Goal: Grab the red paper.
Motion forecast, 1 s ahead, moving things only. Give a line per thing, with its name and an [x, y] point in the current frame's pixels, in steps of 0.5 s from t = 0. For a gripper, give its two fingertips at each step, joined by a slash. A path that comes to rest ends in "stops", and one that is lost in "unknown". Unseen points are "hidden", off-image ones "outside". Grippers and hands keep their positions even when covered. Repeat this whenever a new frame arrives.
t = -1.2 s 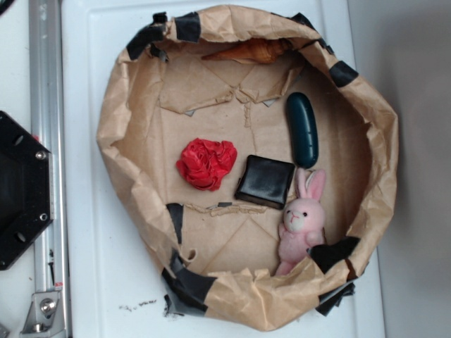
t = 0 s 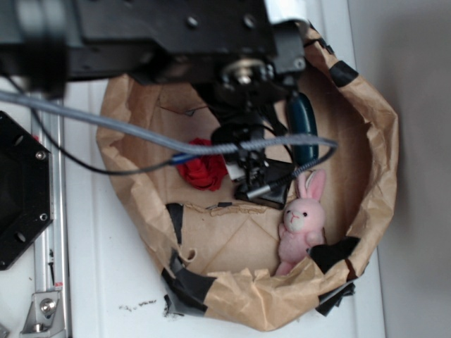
crumpled red paper: [206, 164] [206, 169] [197, 181]
robot's right gripper: [213, 78]/[241, 142] [221, 132]/[235, 188] [216, 150]/[223, 187]

